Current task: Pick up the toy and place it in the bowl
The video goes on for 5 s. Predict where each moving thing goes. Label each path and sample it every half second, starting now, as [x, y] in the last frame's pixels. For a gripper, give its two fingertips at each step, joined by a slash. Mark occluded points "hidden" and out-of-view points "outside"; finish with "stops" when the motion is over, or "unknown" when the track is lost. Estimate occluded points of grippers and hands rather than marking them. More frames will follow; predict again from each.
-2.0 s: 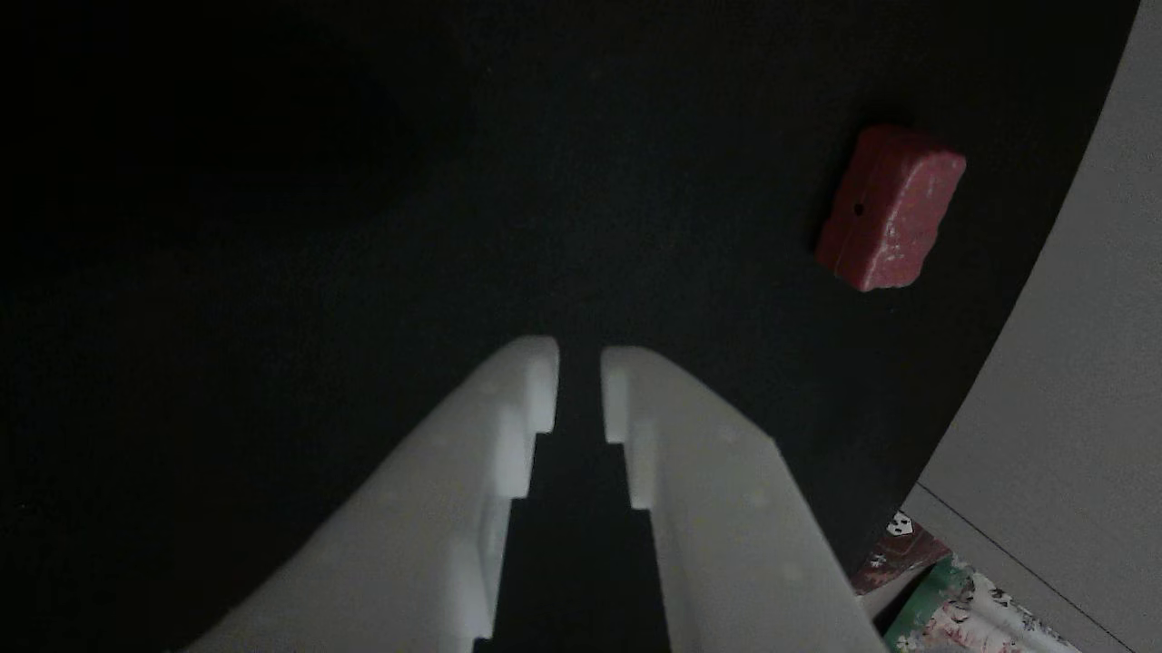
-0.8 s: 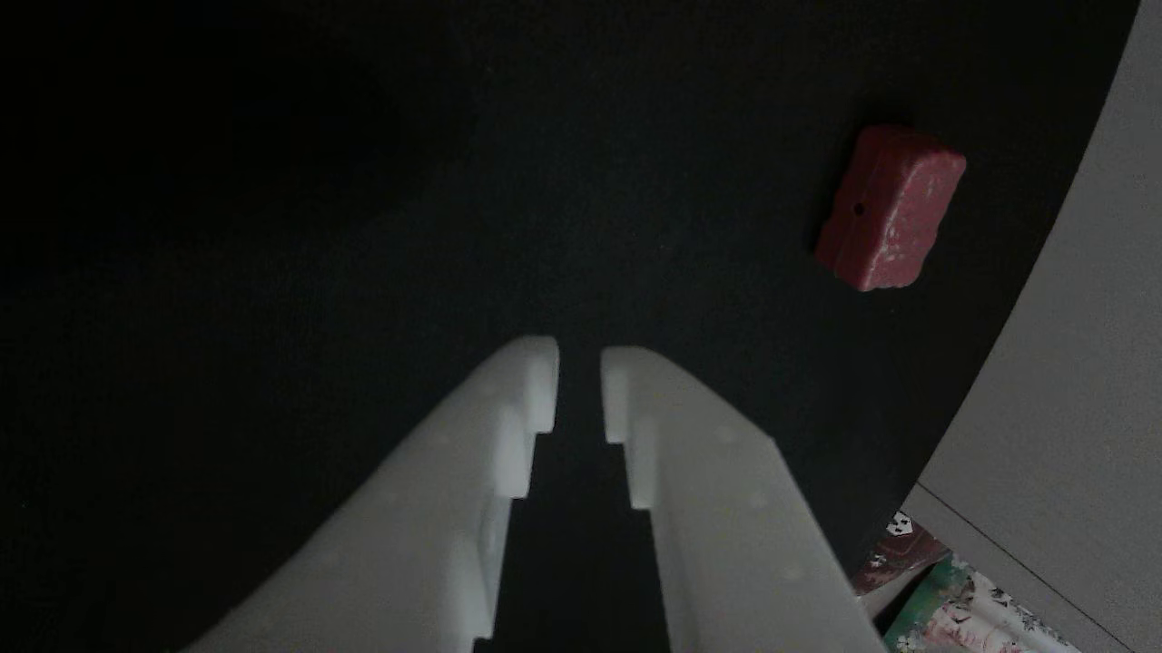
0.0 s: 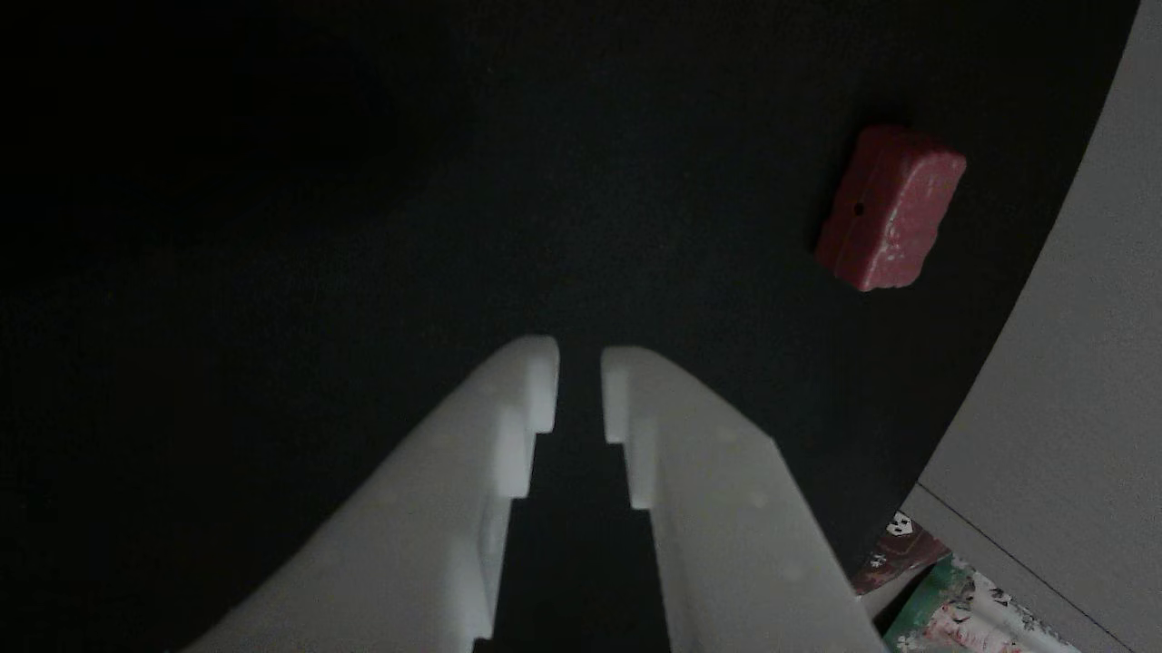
red toy meat cube: [890, 207] [890, 207] [816, 179] [743, 151] [639, 158] [556, 172] [474, 187] [588, 181] [594, 178] [612, 178] [716, 302]
white gripper: [541, 339]/[614, 350] [541, 339]/[614, 350] [540, 339]/[613, 350] [539, 339]/[612, 350] [537, 339]/[610, 350] [537, 339]/[610, 350] [537, 339]/[610, 350] [537, 339]/[610, 350] [537, 339]/[610, 350] [539, 339]/[919, 354] [539, 339]/[926, 354]

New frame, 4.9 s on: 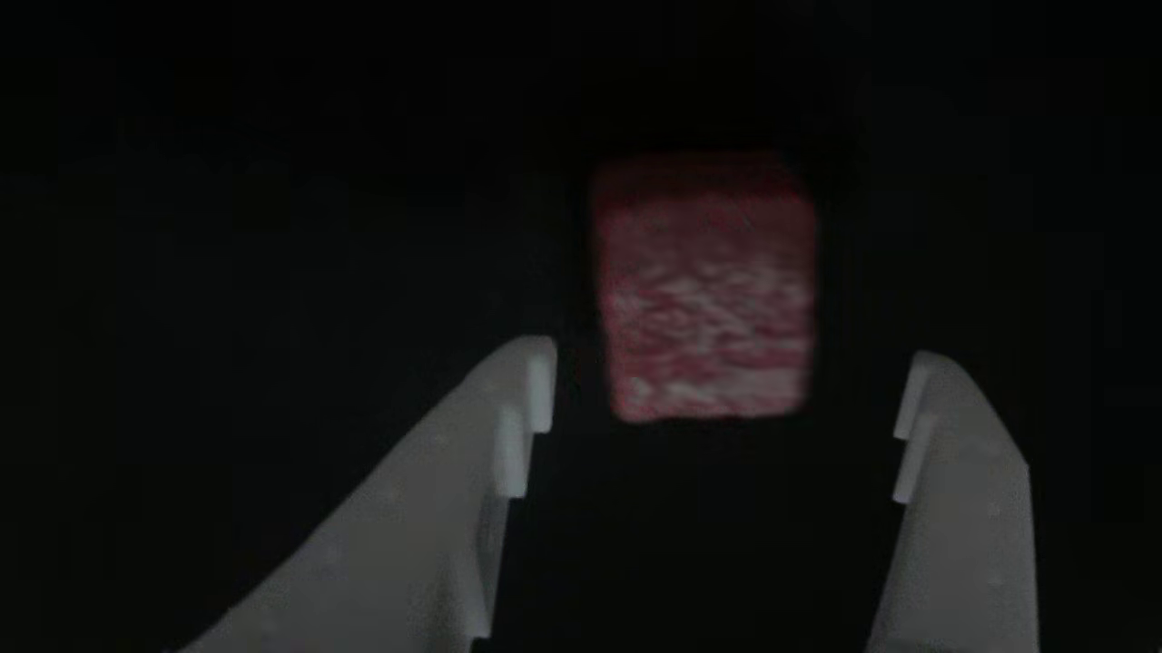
red toy meat cube: [704, 285] [764, 370] [666, 357] [666, 357] [666, 357] [671, 342] [697, 264] hidden hidden hidden hidden
white gripper: [539, 339]/[926, 354] [539, 339]/[926, 354] [527, 336]/[808, 348] [527, 336]/[808, 348] [527, 336]/[808, 348] [528, 336]/[825, 349] [536, 339]/[911, 353] [539, 338]/[682, 349] [541, 339]/[615, 350] stops

